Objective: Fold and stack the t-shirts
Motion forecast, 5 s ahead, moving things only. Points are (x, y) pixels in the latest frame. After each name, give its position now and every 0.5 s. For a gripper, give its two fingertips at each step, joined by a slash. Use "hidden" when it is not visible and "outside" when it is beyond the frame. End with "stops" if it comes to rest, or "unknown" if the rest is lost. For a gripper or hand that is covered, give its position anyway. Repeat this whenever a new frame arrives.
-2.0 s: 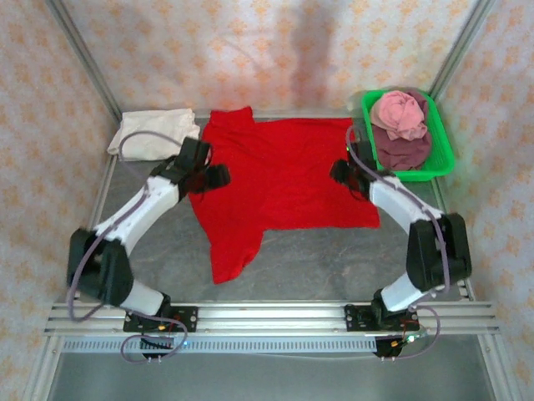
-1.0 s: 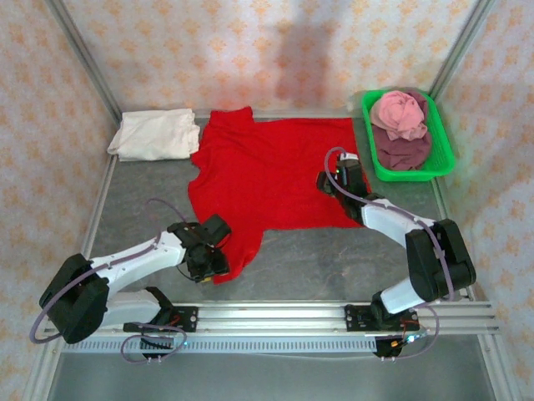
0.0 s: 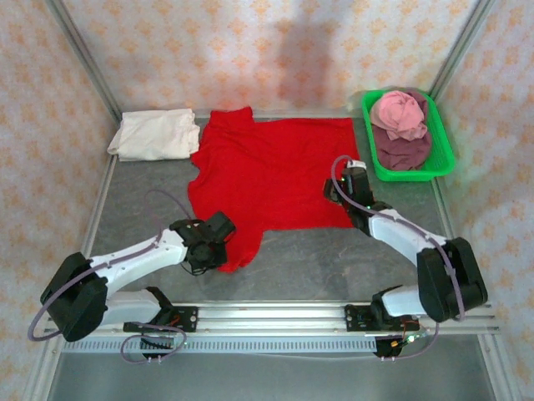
robot's left gripper: (215, 263)/(215, 263) (204, 249)/(204, 249) (199, 241)/(199, 241) (198, 238)/(198, 238) (196, 237)/(196, 237) (185, 234)/(185, 234) (178, 240)/(178, 240) (185, 198)/(185, 198) (196, 168)/(196, 168) (203, 162)/(203, 162) (206, 152)/(206, 152)
robot's right gripper: (331, 184)/(347, 187) (366, 198)/(379, 211) (370, 217)/(380, 230) (372, 221)/(378, 228) (366, 217)/(366, 218) (365, 225)/(365, 225) (365, 235)/(365, 235) (364, 220)/(364, 220) (365, 215)/(365, 215) (364, 209)/(364, 209) (365, 209)/(365, 209)

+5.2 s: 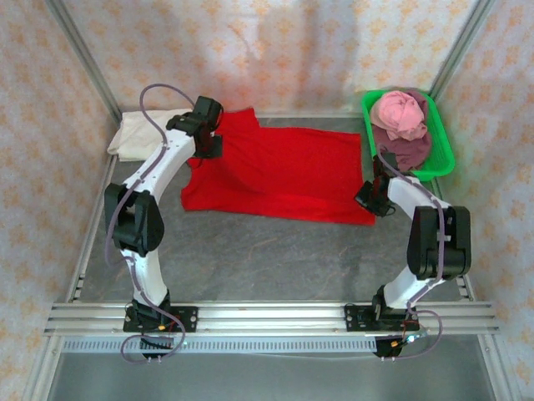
red t-shirt: (273, 170) (273, 169) (273, 168) (273, 168) (273, 168) (272, 170) (271, 176) (271, 181) stops
robot's left gripper: (207, 152)/(207, 152) (207, 151)/(207, 151) (205, 136)/(212, 136) (193, 151)/(210, 150) (186, 197)/(198, 194) (181, 206)/(190, 203) (176, 224)/(184, 220) (185, 190)/(198, 186) (208, 188)/(219, 186) (215, 189)/(225, 187) (220, 190)/(220, 190)
robot's right gripper: (364, 206)/(364, 206) (363, 200)/(363, 200) (359, 195)/(365, 200) (351, 175)/(360, 179) (318, 190)/(327, 192) (317, 199)/(325, 202) (318, 214)/(326, 217) (344, 197)/(353, 202) (318, 195)/(327, 198) stops

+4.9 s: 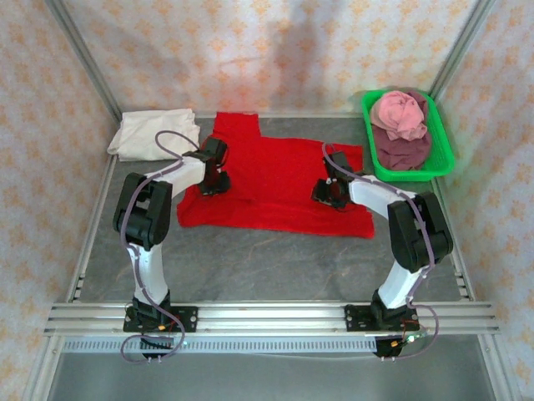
red t-shirt: (271, 181) (271, 181) (272, 180) (272, 180) (272, 180) (271, 181) (265, 187) stops
robot's left gripper: (219, 190)/(221, 190) (225, 183)/(225, 183) (244, 162)/(244, 162) (252, 143)/(263, 142) (196, 176)/(208, 173) (193, 215)/(203, 212) (185, 236)/(194, 232) stops
robot's right gripper: (316, 197)/(325, 200) (317, 198)/(325, 200) (317, 198)/(326, 201) (318, 198)/(327, 201) (326, 190)/(334, 192) (327, 199)/(336, 201) (337, 200)/(346, 203) (346, 206)/(356, 210) (350, 211)/(350, 211) (355, 209)/(355, 209) (355, 202)/(357, 203)

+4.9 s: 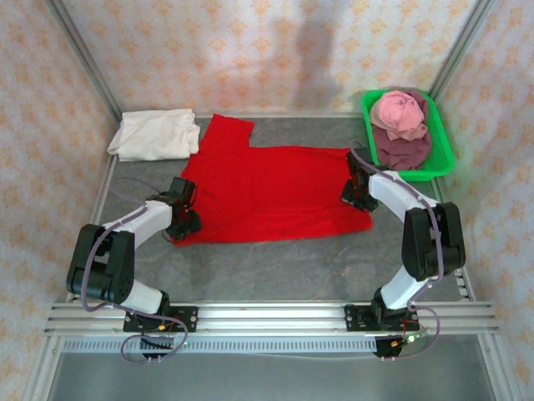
robot's left gripper: (185, 232)/(194, 228) (184, 232)/(193, 228) (184, 232)/(193, 228) (184, 232)/(193, 228) (184, 232)/(193, 228) (184, 232)/(193, 228) (184, 232)/(193, 228) (184, 232)/(193, 228) (180, 233)/(190, 229) (185, 192)/(199, 188) (205, 185)/(220, 184)
robot's right gripper: (355, 203)/(356, 203) (353, 204)/(358, 206) (355, 212)/(366, 216) (361, 217)/(371, 223) (368, 215)/(370, 216) (367, 221)/(373, 224) (371, 223)/(371, 223) (374, 212)/(374, 212) (375, 195)/(375, 195) (366, 200)/(366, 200) (364, 199)/(364, 199)

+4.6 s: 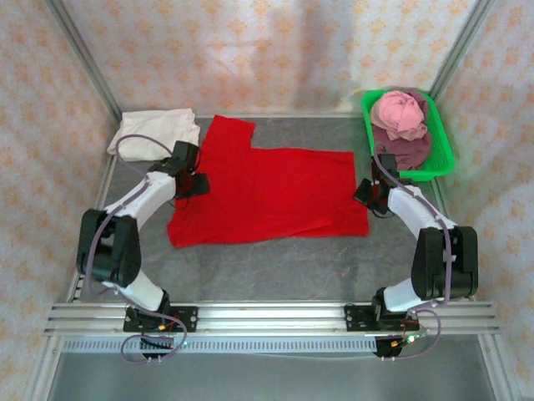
robot's left gripper: (187, 190)/(202, 187) (204, 185)/(219, 184) (210, 183)/(210, 183) (204, 171)/(204, 171) (196, 163)/(196, 163) (194, 163)/(194, 163) (182, 161)/(199, 159) (182, 206)/(198, 204) (179, 221)/(193, 217) (178, 230)/(193, 224) (189, 203)/(202, 198)
robot's right gripper: (365, 199)/(365, 199) (364, 199)/(364, 199) (364, 199)/(364, 199) (364, 199)/(364, 199) (362, 197)/(362, 197) (364, 192)/(364, 192) (356, 182)/(365, 187) (317, 198)/(321, 199) (311, 206)/(315, 208) (316, 217)/(320, 219) (257, 194)/(262, 195)

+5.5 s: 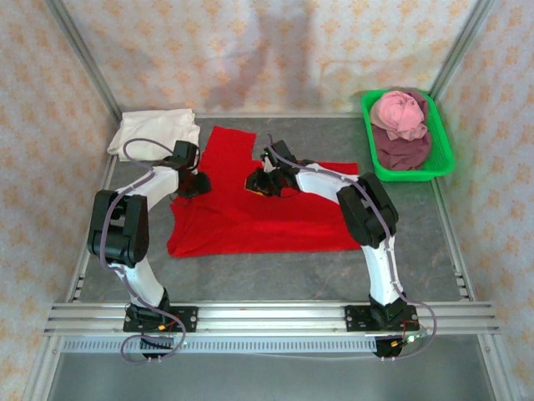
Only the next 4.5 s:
robot's left gripper: (197, 191)/(206, 188) (202, 201)/(202, 201) (204, 196)/(204, 196) (189, 200)/(202, 195) (203, 186)/(203, 186) (197, 179)/(207, 176) (185, 192)/(200, 188) (178, 231)/(180, 231) (168, 236)/(168, 236) (167, 224)/(179, 218)
robot's right gripper: (247, 188)/(252, 190) (229, 197)/(237, 199) (228, 198)/(228, 198) (224, 198)/(232, 201) (230, 200)/(231, 200) (240, 183)/(240, 183) (247, 186)/(255, 188) (299, 200)/(307, 204) (311, 200)/(320, 204) (312, 201)/(320, 205)

